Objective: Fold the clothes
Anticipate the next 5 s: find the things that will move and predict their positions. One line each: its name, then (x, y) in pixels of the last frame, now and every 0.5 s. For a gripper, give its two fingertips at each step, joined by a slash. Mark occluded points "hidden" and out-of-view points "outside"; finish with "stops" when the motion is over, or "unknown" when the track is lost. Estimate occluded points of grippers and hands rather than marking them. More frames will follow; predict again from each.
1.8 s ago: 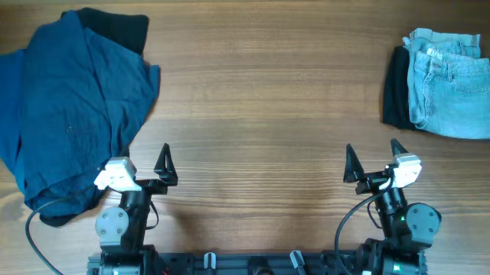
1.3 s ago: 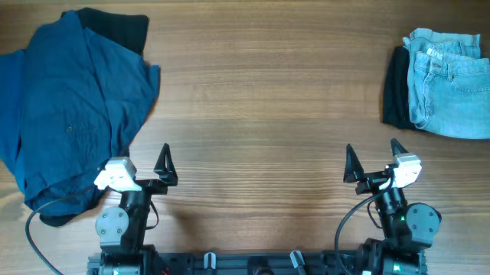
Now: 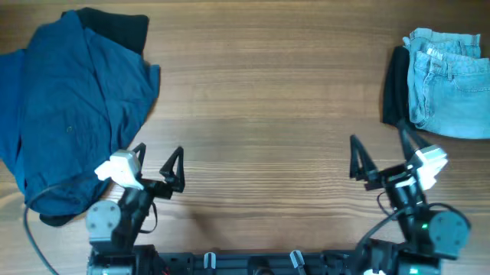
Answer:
robot's left gripper: (145, 144)/(179, 148) (136, 110)/(171, 101) (140, 110)/(173, 96) (141, 111)/(174, 97) (125, 121)/(161, 106) (98, 150)/(128, 131) (106, 151)/(130, 137) (89, 142)/(111, 122) (105, 146)/(122, 132) (100, 145)/(121, 127) (94, 141)/(112, 126)
robot's right gripper: (356, 134)/(399, 119) (355, 59)/(384, 46) (346, 58)/(385, 51) (296, 60)/(331, 47) (248, 90)/(276, 81) stops

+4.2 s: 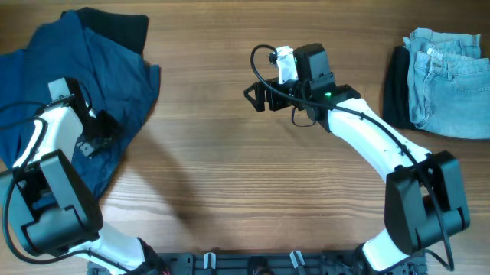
dark blue shorts: (78, 112) (78, 112) (78, 112) (82, 108) (104, 93) (125, 77) (140, 70) (145, 75) (147, 74) (144, 76) (142, 78)
robot's left gripper: (105, 146)/(121, 133) (98, 139)/(119, 122) (95, 145)/(111, 132) (103, 150)/(106, 148) (89, 106)/(89, 106) (88, 6)/(88, 6) outside outside outside outside outside
robot's right gripper: (246, 93)/(275, 85) (246, 91)/(275, 83) (246, 91)/(275, 82) (246, 91)/(275, 82) (246, 90)/(274, 81) (235, 88)/(258, 86) (210, 113)/(230, 109) (201, 118)/(224, 115) (207, 98)/(230, 102) (210, 99)/(230, 105) (191, 119)/(211, 122)

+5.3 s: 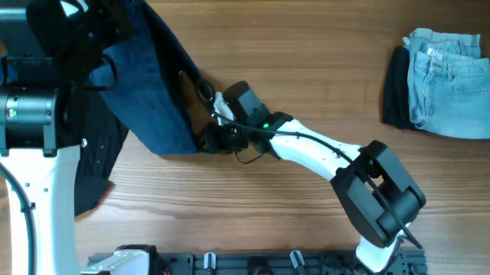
dark blue shorts: (141, 79) (193, 68) (242, 62) (258, 118) (269, 133) (267, 108) (261, 101) (260, 100) (260, 100) (245, 103) (237, 104)
robot's left gripper: outside outside (121, 8)/(122, 8) (110, 109)/(110, 109) (151, 68)/(151, 68) (185, 27)/(185, 27) (175, 20)/(209, 10) (176, 107)/(209, 95) (186, 140)/(217, 129) (155, 115)/(183, 100) (160, 108)/(190, 94)
robot's right gripper: (194, 148)/(198, 148) (253, 104)/(253, 104) (376, 51)/(377, 51) (409, 97)/(409, 97) (390, 64)/(391, 64) (342, 30)/(342, 30) (310, 21)/(339, 23) (321, 56)/(353, 63) (322, 68)/(354, 75) (321, 61)/(354, 68) (310, 25)/(338, 24)

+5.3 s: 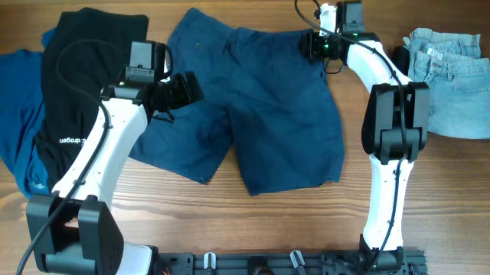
dark blue shorts: (237, 104) (267, 106) (316, 109) (316, 109) (307, 105) (281, 99) (268, 100) (263, 100) (252, 98) (240, 97) (227, 98)
robot's left gripper: (166, 101)/(199, 88) (181, 101)/(214, 91) (178, 88)/(213, 80) (173, 83)/(203, 82) (189, 78)/(189, 78) (139, 24)/(153, 21) (175, 66)/(212, 66) (195, 146)/(231, 139) (208, 158)/(222, 155) (177, 140)/(177, 139) (138, 131)/(167, 114)
robot's right gripper: (298, 45)/(316, 44) (350, 57)/(350, 57) (362, 59)/(393, 75) (347, 46)/(380, 57) (347, 44)/(380, 55) (344, 34)/(377, 44) (345, 39)/(380, 50) (354, 61)/(395, 71) (353, 56)/(393, 65) (353, 51)/(393, 60) (350, 52)/(390, 61)

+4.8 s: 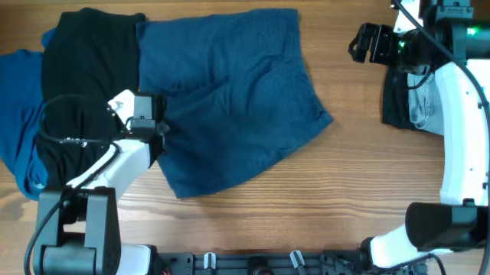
dark blue shorts: (227, 98) (227, 98) (227, 98) (227, 98) (229, 99) (245, 104) (258, 108) (271, 110) (283, 114) (288, 103) (293, 100)
robot's left gripper: (141, 124)/(143, 122) (159, 154)/(188, 135) (173, 198)/(201, 174) (181, 207)/(210, 184) (187, 202)/(211, 183) (202, 189)/(202, 189) (205, 194)/(205, 194) (191, 161)/(191, 161) (186, 150)/(186, 150) (199, 88)/(199, 88) (215, 56)/(215, 56)
robot's right gripper: (350, 48)/(390, 57) (368, 77)/(406, 94) (331, 101)/(354, 112) (317, 113)/(340, 124) (319, 112)/(333, 119) (334, 129)/(334, 129) (365, 148)/(366, 148) (365, 140)/(365, 140) (382, 153)/(382, 153) (387, 127)/(388, 127) (385, 100)/(386, 100)

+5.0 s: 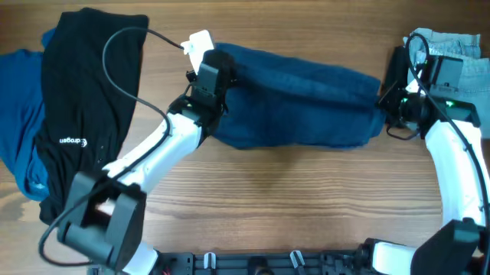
dark blue shorts: (293, 99) (292, 97) (290, 95) (289, 95) (283, 95) (270, 95) (263, 95) (261, 95) (262, 95) (263, 95) (226, 95)
robot's left gripper: (215, 56)/(215, 56) (219, 63)/(222, 62) (195, 78)/(228, 72) (227, 96)/(233, 97) (224, 102)/(224, 102) (199, 98)/(199, 98) (188, 98)/(188, 98) (188, 98)/(188, 98) (187, 98)/(187, 98) (192, 97)/(192, 97) (192, 97)/(192, 97)
robot's right gripper: (386, 98)/(386, 98) (379, 81)/(381, 83) (359, 77)/(388, 91) (350, 87)/(379, 99) (349, 88)/(377, 100) (349, 88)/(377, 100) (346, 91)/(365, 99) (335, 90)/(353, 99) (336, 101)/(337, 101) (336, 91)/(336, 91) (230, 73)/(231, 73)

